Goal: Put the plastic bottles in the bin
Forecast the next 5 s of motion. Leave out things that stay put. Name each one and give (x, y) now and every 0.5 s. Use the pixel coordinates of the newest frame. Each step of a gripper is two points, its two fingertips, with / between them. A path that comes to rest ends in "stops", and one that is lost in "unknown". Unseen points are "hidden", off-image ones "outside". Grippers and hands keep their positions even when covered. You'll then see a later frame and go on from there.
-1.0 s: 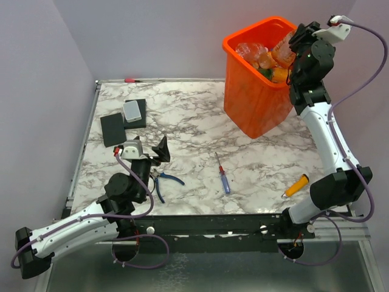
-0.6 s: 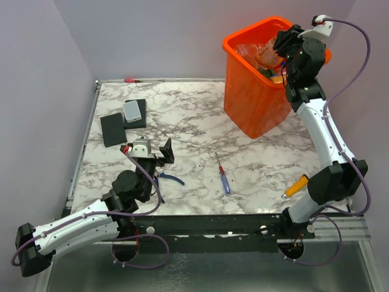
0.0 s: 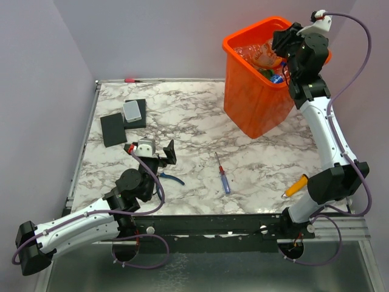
clear plastic bottle with orange label: (269, 54) (263, 50) (290, 51) (284, 54) (283, 66) (281, 69) (280, 69) stops
robot's left gripper: (148, 137)/(173, 139) (149, 137)/(173, 140) (149, 137)/(174, 140) (150, 137)/(174, 140) (153, 137)/(177, 141) (154, 137)/(178, 141) (157, 137)/(180, 142) (157, 137)/(181, 142) (156, 138)/(179, 142) (144, 145)/(168, 141) (143, 141)/(165, 137)
robot's right gripper: (276, 33)/(281, 34) (282, 25)/(286, 28) (314, 28)/(319, 31) (297, 27)/(301, 30) (286, 32)/(299, 42) (286, 55)/(299, 63) (266, 62)/(273, 64) (278, 52)/(291, 54) (280, 120)/(293, 122) (289, 133)/(304, 146) (287, 138)/(300, 154)

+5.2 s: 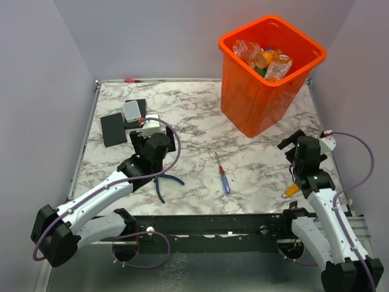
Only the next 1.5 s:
robot's left gripper: (145, 138)/(167, 135) (137, 144)/(160, 140) (118, 146)/(139, 139) (119, 143)/(139, 138)
robot's right gripper: (286, 140)/(301, 156) (284, 147)/(304, 157) (277, 137)/(298, 143) (274, 133)/(294, 137)

